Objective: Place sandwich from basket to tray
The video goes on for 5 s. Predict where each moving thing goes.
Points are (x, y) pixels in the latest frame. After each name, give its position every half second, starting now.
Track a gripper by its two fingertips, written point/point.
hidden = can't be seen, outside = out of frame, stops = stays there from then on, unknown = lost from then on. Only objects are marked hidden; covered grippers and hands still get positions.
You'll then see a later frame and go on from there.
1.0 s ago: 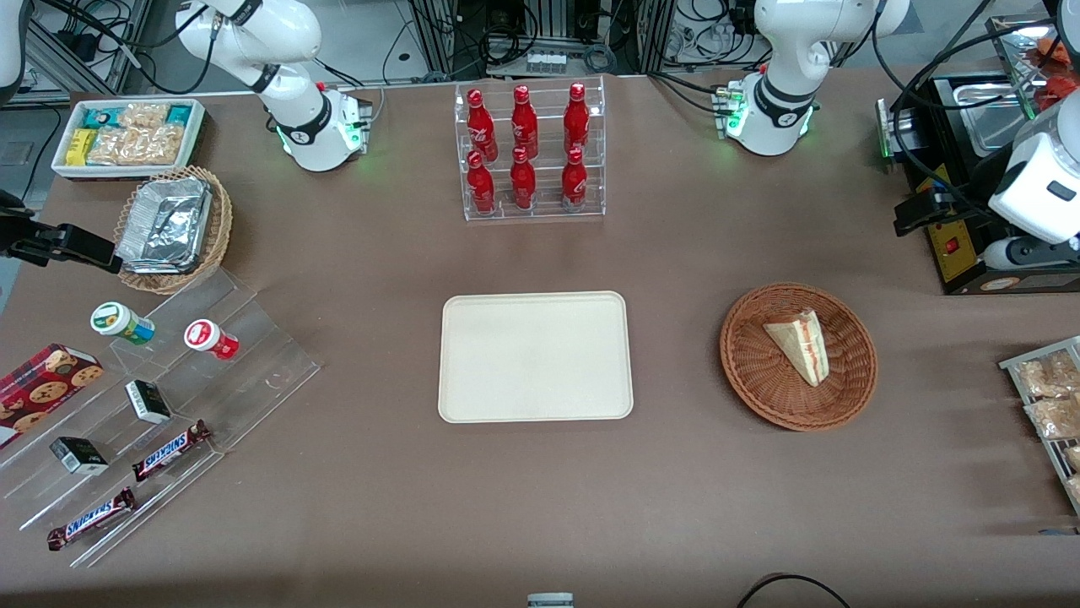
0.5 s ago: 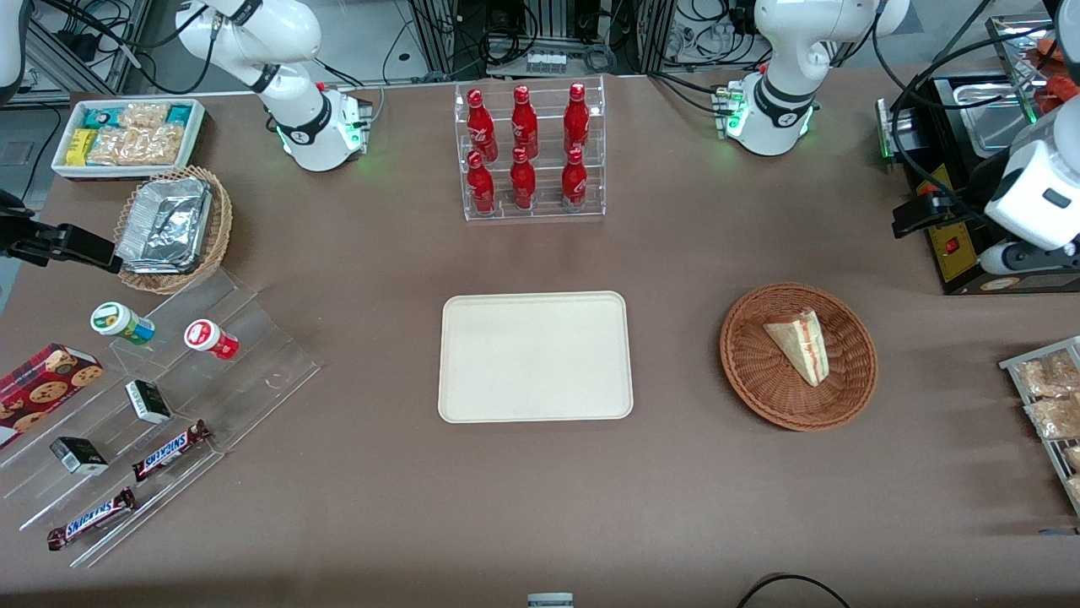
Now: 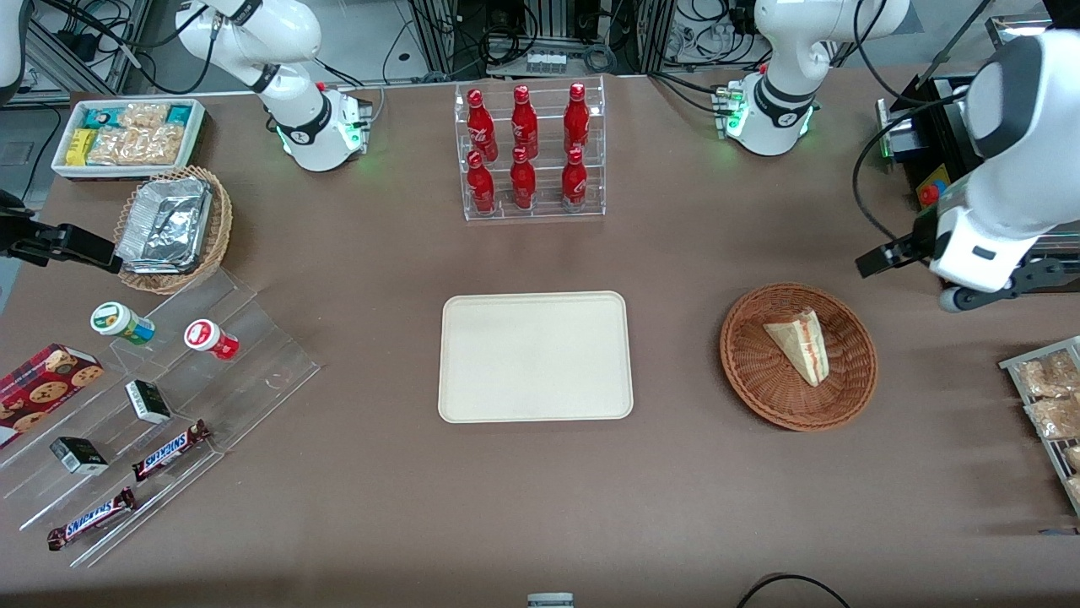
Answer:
wrapped triangular sandwich: (802, 345) (802, 345) (802, 345) (802, 345) (802, 345) (800, 343) (796, 340) (746, 332) (659, 326) (591, 337) (575, 342)
gripper: (865, 270)/(921, 249) (827, 297)/(873, 273) (807, 315)/(849, 291) (791, 335)/(830, 312) (784, 341)/(817, 321) (792, 336)/(805, 328) (796, 328)/(803, 324) (744, 309)/(753, 306) (653, 298)/(663, 298) (589, 314)/(598, 314) (574, 325)/(582, 325)

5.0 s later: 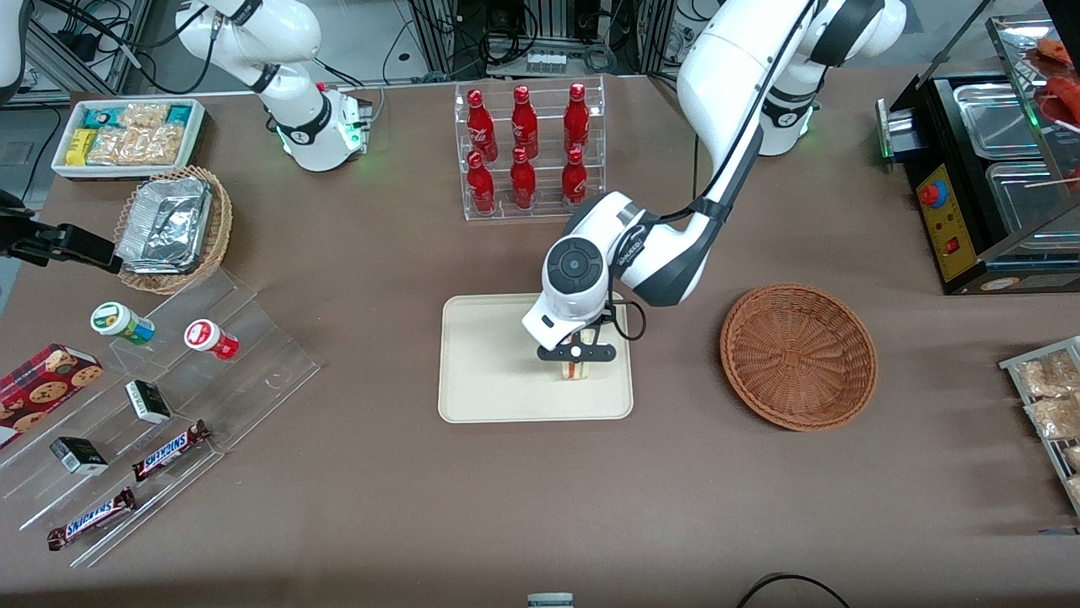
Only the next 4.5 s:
gripper: (574, 325)/(583, 325) (570, 332)/(579, 332) (569, 337)/(577, 337) (553, 337)/(591, 337) (545, 340)/(591, 341) (575, 358)/(625, 353) (668, 389)/(720, 381) (771, 368)/(828, 362) (839, 311)/(902, 303) (877, 237)/(945, 228)

